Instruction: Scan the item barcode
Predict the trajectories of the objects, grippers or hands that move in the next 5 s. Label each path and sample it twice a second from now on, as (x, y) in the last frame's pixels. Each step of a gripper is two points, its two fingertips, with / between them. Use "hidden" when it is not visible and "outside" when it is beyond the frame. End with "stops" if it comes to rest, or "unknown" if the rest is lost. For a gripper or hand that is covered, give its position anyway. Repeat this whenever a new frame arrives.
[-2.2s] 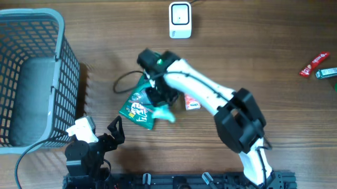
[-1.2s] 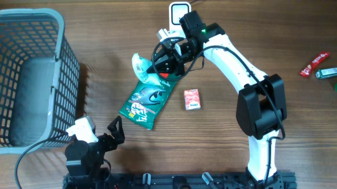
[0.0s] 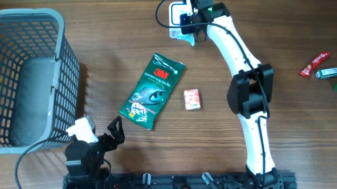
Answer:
small teal packet: (186, 36) (274, 57) (309, 65) (310, 65) (310, 65) (310, 65) (310, 65) (310, 65) (310, 65) (310, 65) hidden
small pink and white pack: (192, 99) (192, 99) (192, 99) (192, 99) (192, 99) (192, 100) (191, 68) (189, 37) (187, 10) (180, 6) hidden
red stick sachet: (314, 64) (320, 71) hidden (323, 72) stops
robot's right gripper: (186, 26)/(187, 25) (291, 42)/(292, 43) (241, 34)/(264, 45) (201, 84)/(226, 91) (191, 94)/(202, 111) (196, 104)/(196, 105) (197, 98)/(198, 99) (197, 91)/(198, 92) outside (186, 6)/(187, 6) (284, 60)/(286, 61)

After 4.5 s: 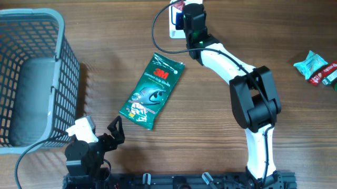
small pink and white pack: (180, 6) hidden hidden hidden hidden (330, 100) stops
green 3M gloves package: (152, 91) (152, 91) (152, 91) (173, 95) (199, 101) (224, 106) (218, 107) (203, 107) (189, 106) (189, 106) (184, 104)
robot's right gripper: (186, 6)/(187, 6) (284, 60)/(286, 61) (268, 45)/(281, 63) (153, 89)/(173, 101) (157, 101)/(157, 101) (225, 112)/(226, 112) (213, 110)/(214, 110) (215, 92)/(215, 92) (161, 115)/(179, 104) (184, 104)/(205, 100) (186, 118)/(186, 118)

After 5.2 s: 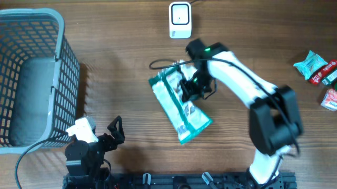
green 3M gloves package: (181, 102) (180, 103) (179, 104) (179, 105) (169, 106) (176, 80) (185, 50) (184, 26) (182, 3) (150, 4) (138, 17)
robot's right gripper: (184, 101)/(184, 101) (197, 90)/(197, 90) (185, 112)/(207, 108) (182, 116)/(190, 117) (171, 116)/(190, 118) (179, 118)/(180, 118) (190, 71)/(191, 71) (190, 13)/(190, 13) outside (168, 3)/(168, 2) (155, 19)/(156, 19)

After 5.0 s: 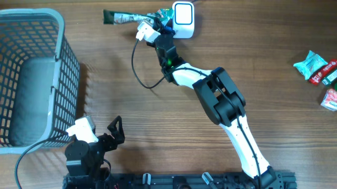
small teal packet: (310, 65) (310, 65) hidden (329, 71) stops
green 3M gloves package: (138, 17) (245, 4) (308, 77) (297, 64) stops
red stick sachet: (323, 72) (323, 72) hidden hidden hidden hidden (334, 90) stops
robot's right gripper: (155, 19)/(156, 19) outside (310, 89)/(310, 89) (297, 61)/(302, 63) (332, 23)/outside outside (278, 84)/(321, 74) (268, 95)/(304, 89) (263, 89)/(294, 91) (252, 93)/(279, 97) (253, 94)/(281, 97)

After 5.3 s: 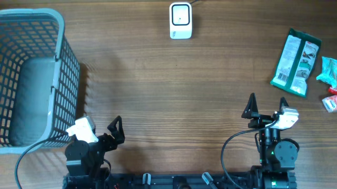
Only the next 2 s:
robot's left gripper: (96, 124)/(119, 117) (88, 101)/(115, 100) (90, 99)/(118, 100) stops

